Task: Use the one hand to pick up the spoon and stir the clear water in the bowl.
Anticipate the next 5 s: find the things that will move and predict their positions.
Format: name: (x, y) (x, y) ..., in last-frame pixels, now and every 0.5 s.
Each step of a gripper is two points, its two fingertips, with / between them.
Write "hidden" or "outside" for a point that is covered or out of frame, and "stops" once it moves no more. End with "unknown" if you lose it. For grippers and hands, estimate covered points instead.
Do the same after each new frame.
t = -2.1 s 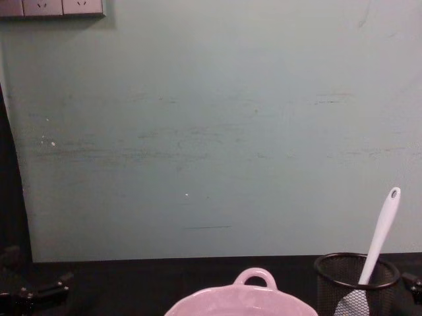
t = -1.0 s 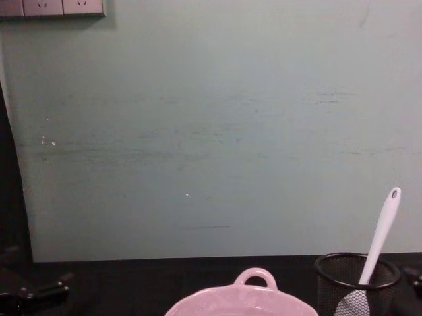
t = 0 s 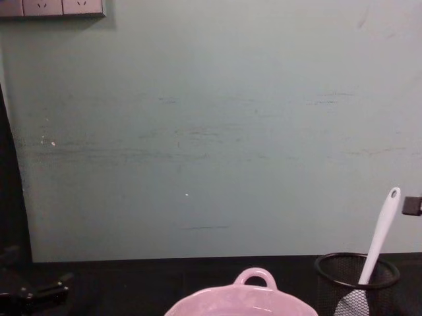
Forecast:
white spatula spoon: (367, 273) (367, 273) (367, 273) (367, 272) (368, 270) (369, 269) (360, 187) (344, 134) (299, 200) (254, 267) (228, 278)
robot's right gripper: (407, 206)/outside (374, 206)/(410, 227) (363, 206)/(398, 224) (366, 208)/(395, 222) (377, 212)/(388, 218) (382, 209)/(387, 211) (385, 126)/(390, 126) (338, 55)/(343, 55) (253, 135)/(257, 133) (251, 212)/(255, 209) (203, 216)/(208, 213)

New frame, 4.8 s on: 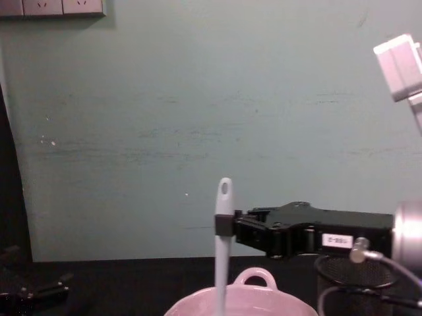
white spatula spoon: (220, 288) (240, 262) (261, 257) (249, 273) (204, 258) (247, 241) (266, 259) (222, 274) (231, 258) (264, 251) (235, 273)
robot's right gripper: (220, 223)/(225, 219) (215, 199)/(220, 196) (256, 193)/(261, 189) (241, 210)/(246, 207) (201, 199)/(207, 197) (242, 182)/(248, 180) (267, 196)/(273, 193) (217, 216)/(223, 214) (220, 198)/(226, 196) (263, 191)/(269, 188) (236, 211)/(242, 208)

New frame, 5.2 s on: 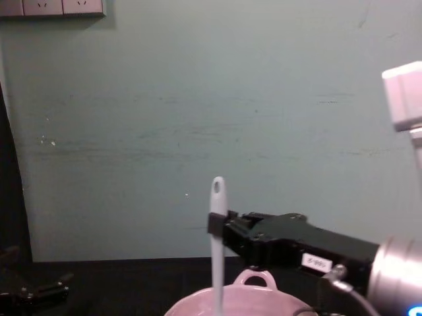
white spatula spoon: (218, 285) (236, 282) (254, 278) (259, 271) (246, 260) (265, 254) (251, 270) (216, 270) (236, 254) (261, 260) (255, 271)
robot's right gripper: (213, 221)/(219, 218) (215, 202)/(221, 200) (262, 201)/(267, 198) (236, 223)/(242, 221) (215, 207)/(221, 205) (266, 192)/(272, 190) (255, 214)/(260, 212) (200, 205)/(206, 202) (227, 195)/(233, 193) (271, 199)/(277, 196) (238, 226)/(245, 224)

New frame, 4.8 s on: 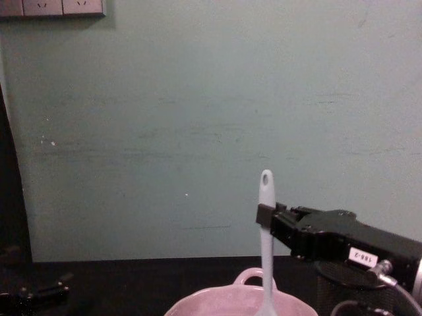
white spatula spoon: (267, 272) (238, 269) (238, 260) (274, 249) (296, 249) (311, 224) (333, 174) (360, 204) (373, 234) (368, 254) (368, 262)
robot's right gripper: (260, 213)/(266, 211) (206, 222)/(213, 220) (227, 198)/(234, 196) (264, 190)/(270, 188) (290, 195)/(295, 192) (309, 163)/(315, 162) (355, 90)/(360, 91) (398, 121)/(403, 123) (389, 173)/(393, 175) (383, 192)/(387, 194) (379, 204)/(384, 206)

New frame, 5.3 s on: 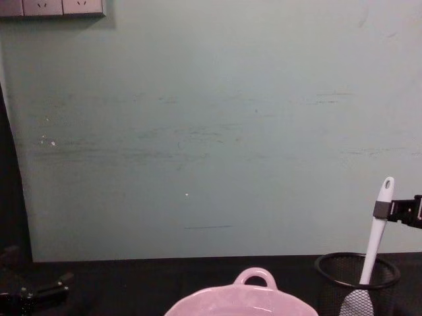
robot's right gripper: (379, 209)/(383, 211) (374, 210)/(379, 212) (376, 214)/(380, 216) (370, 212)/(382, 218) (361, 207)/(388, 221) (362, 214)/(398, 220) (391, 214)/outside outside outside stops

